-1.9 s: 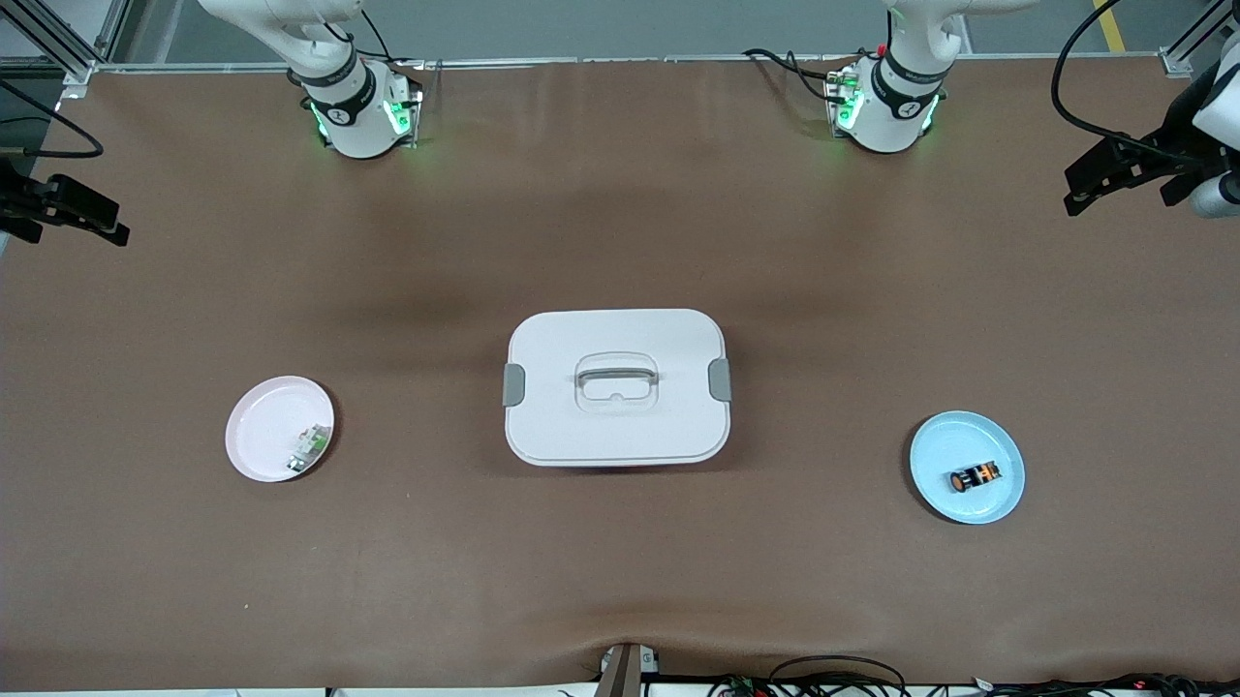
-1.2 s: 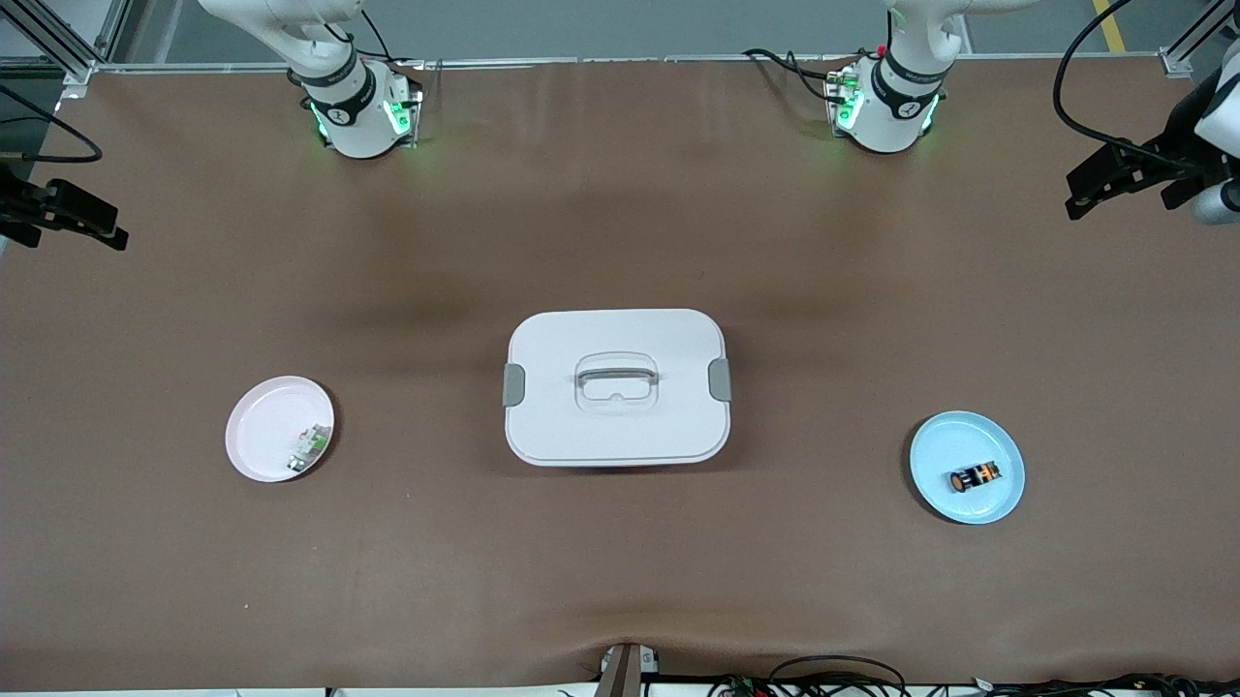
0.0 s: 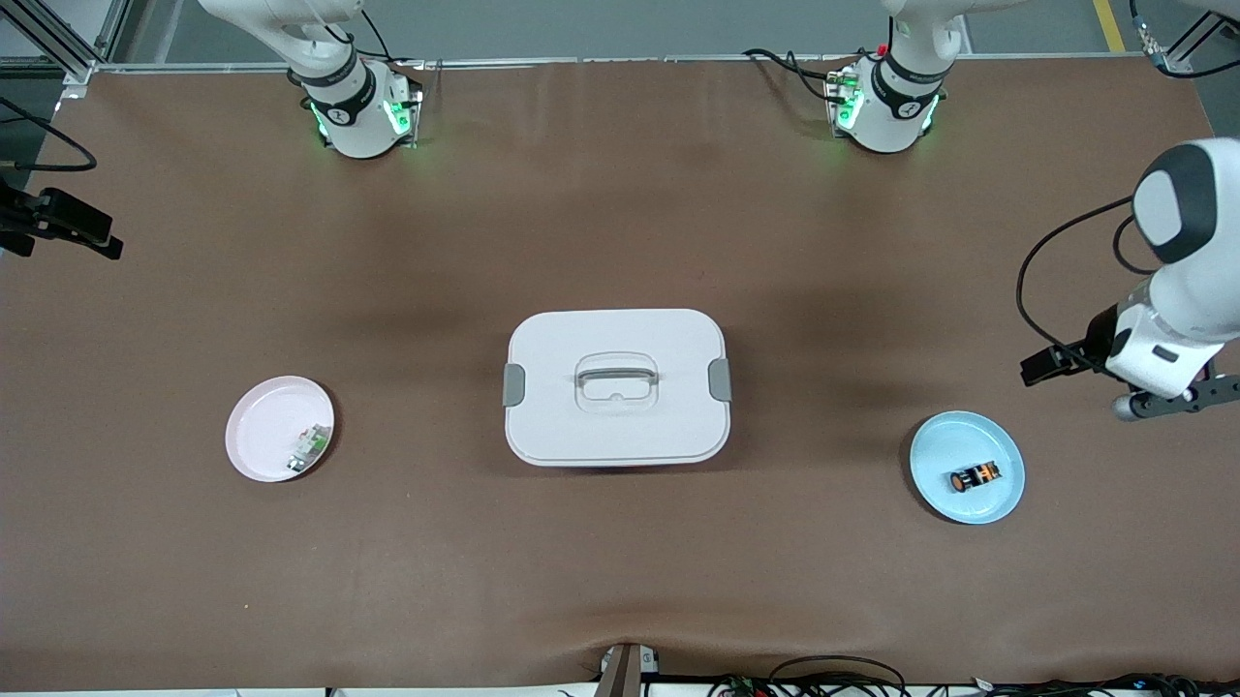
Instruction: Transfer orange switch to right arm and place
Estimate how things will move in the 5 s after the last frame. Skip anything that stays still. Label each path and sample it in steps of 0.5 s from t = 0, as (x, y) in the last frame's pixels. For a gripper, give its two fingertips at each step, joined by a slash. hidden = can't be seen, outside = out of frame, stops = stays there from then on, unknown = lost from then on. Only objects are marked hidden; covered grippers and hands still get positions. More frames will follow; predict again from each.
orange and black switch: (975, 476) (975, 476) (975, 476) (975, 476) (975, 476) (975, 476) (976, 475) (981, 468) (926, 431) (853, 386) (774, 340)
robot's left gripper: (1028, 381)/(1090, 368) (999, 430)/(1051, 413) (981, 460)/(1031, 444) (957, 480)/(1004, 464) (954, 485)/(1001, 469) (954, 484)/(1001, 468) (960, 486)/(994, 474) (967, 483)/(1003, 470) (950, 439)/(991, 426) (865, 397)/(905, 378) (751, 348)/(783, 317)
robot's right gripper: (35, 249)/(117, 252) (35, 250)/(117, 252) (41, 254)/(122, 256) (50, 263)/(130, 265) (18, 259)/(103, 262) (25, 256)/(109, 259) (25, 256)/(109, 259) (25, 256)/(109, 259) (30, 257)/(112, 260) (34, 261)/(116, 264) (62, 271)/(143, 270)

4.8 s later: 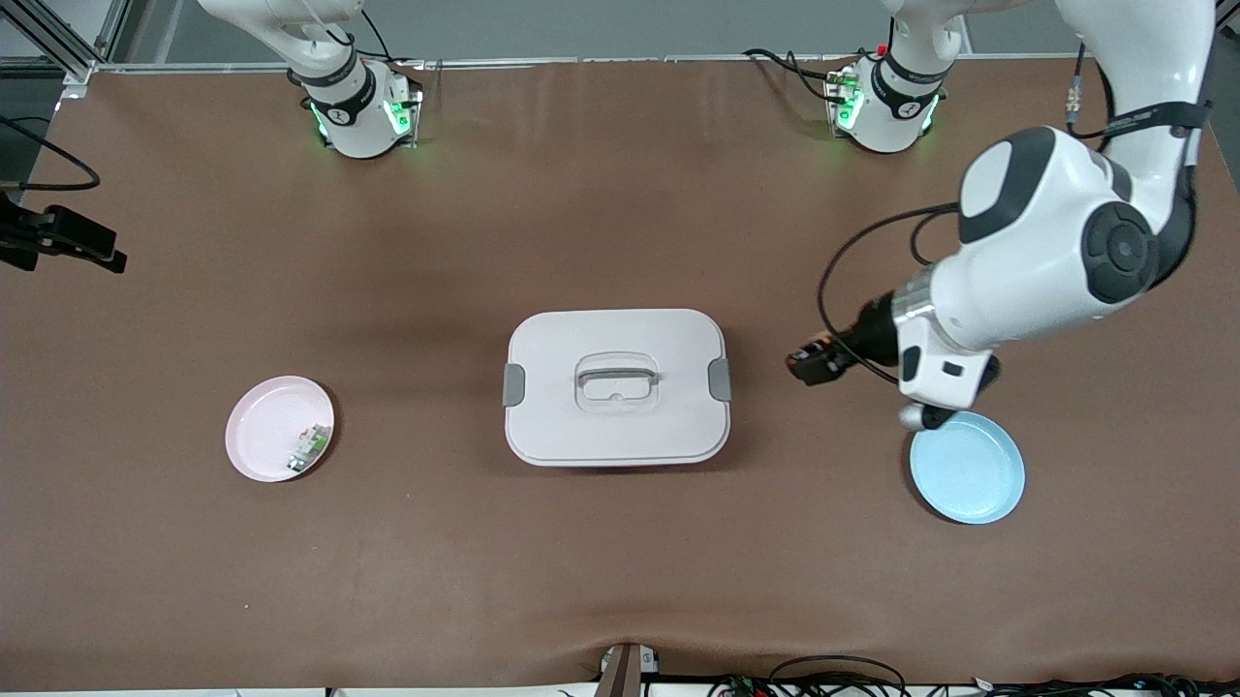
orange and black switch: (808, 358) (718, 309) (647, 281) (603, 273) (577, 278) (559, 287) (544, 295) stops
robot's left gripper: (797, 370)/(832, 344) (696, 323)/(723, 284) (638, 309)/(655, 260) (593, 305)/(602, 252) (573, 309)/(580, 255) (558, 321)/(563, 269) (542, 322)/(548, 272) stops
robot's right gripper: (38, 263)/(121, 265) (87, 280)/(167, 277) (148, 273)/(225, 263) (257, 261)/(316, 255) (320, 251)/(364, 252) (394, 237)/(434, 238) (469, 231)/(517, 224) (498, 275)/(548, 273) (500, 295)/(550, 296) (514, 289)/(565, 288) (529, 289)/(571, 288)

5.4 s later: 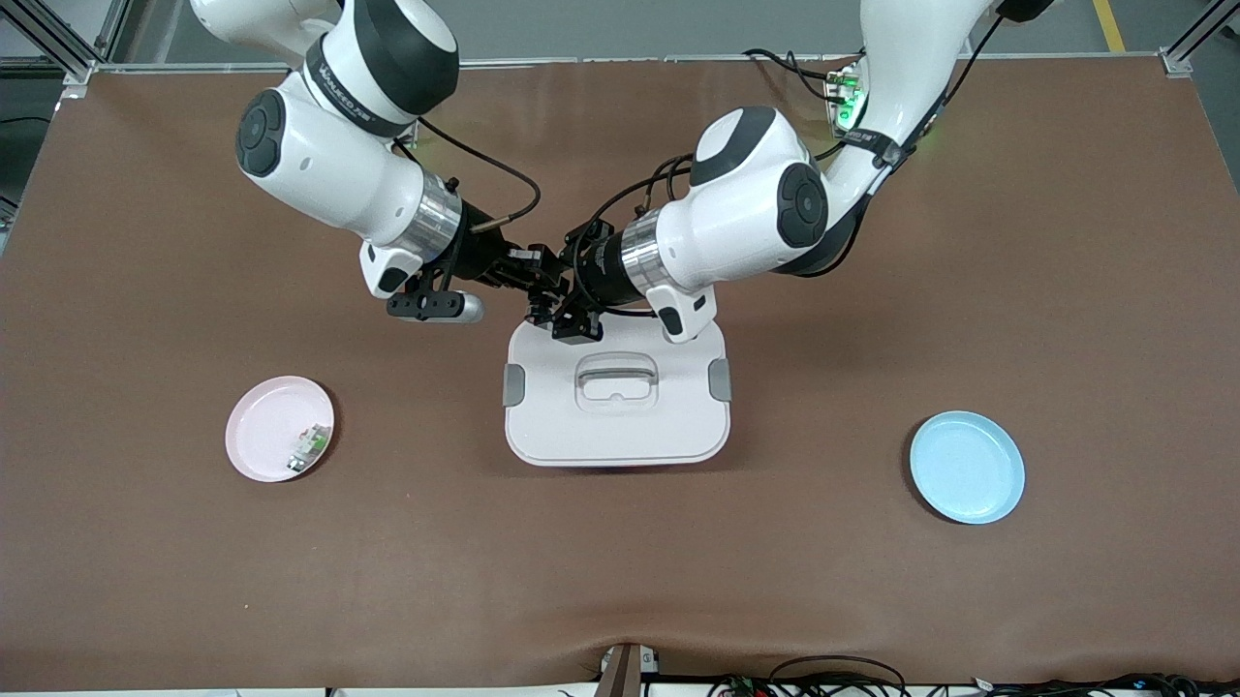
orange and black switch: (542, 300) (516, 300) (489, 300) (416, 307) (324, 321) (263, 345) (220, 378) (209, 398) (232, 404) (254, 410) (259, 415)
robot's left gripper: (539, 321)/(546, 273) (541, 328)/(550, 266) (580, 358)/(587, 293) (694, 383)/(715, 324) (869, 403)/(913, 357) (964, 380)/(1032, 355) (1034, 345)/(1114, 332) (1037, 321)/(1119, 309) (1038, 296)/(1123, 283) stops
robot's right gripper: (542, 290)/(566, 289) (541, 289)/(564, 289) (516, 286)/(540, 284) (401, 298)/(427, 290) (319, 310)/(347, 301) (242, 329)/(270, 323) (185, 376)/(212, 361) (192, 413)/(213, 393) (223, 421)/(239, 399) (243, 419)/(256, 398) (243, 424)/(255, 403)

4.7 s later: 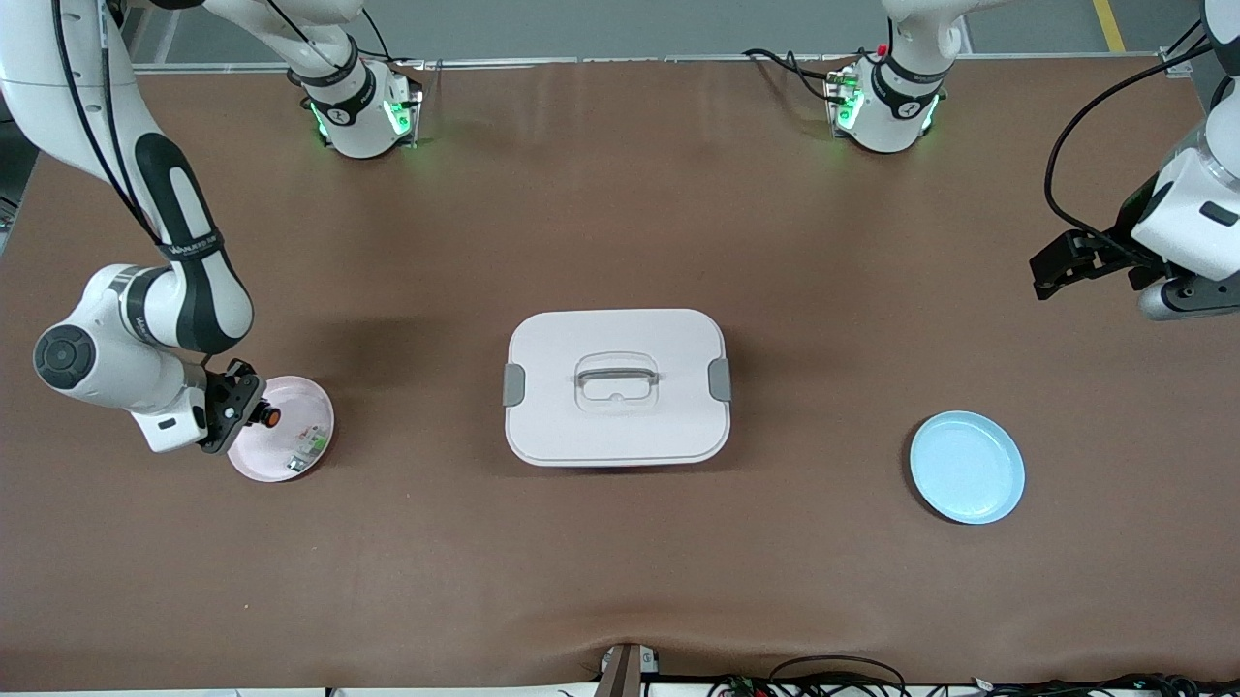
robot's left gripper: (1041, 292)/(1128, 283) (1041, 278)/(1129, 270) (1064, 249)/(1153, 246) (1053, 232)/(1142, 230) (1053, 232)/(1142, 230) (1043, 221)/(1129, 220) (1047, 212)/(1133, 210) (1048, 213)/(1134, 210) (1048, 214)/(1134, 212) (1062, 215)/(1148, 211) (1062, 214)/(1148, 210)
robot's right gripper: (245, 421)/(257, 400) (246, 427)/(258, 407) (249, 435)/(261, 415) (249, 438)/(263, 414) (238, 447)/(267, 402) (229, 419)/(272, 389) (209, 397)/(262, 391) (168, 379)/(226, 379) (125, 339)/(188, 339) (65, 298)/(136, 301) (58, 250)/(130, 263)

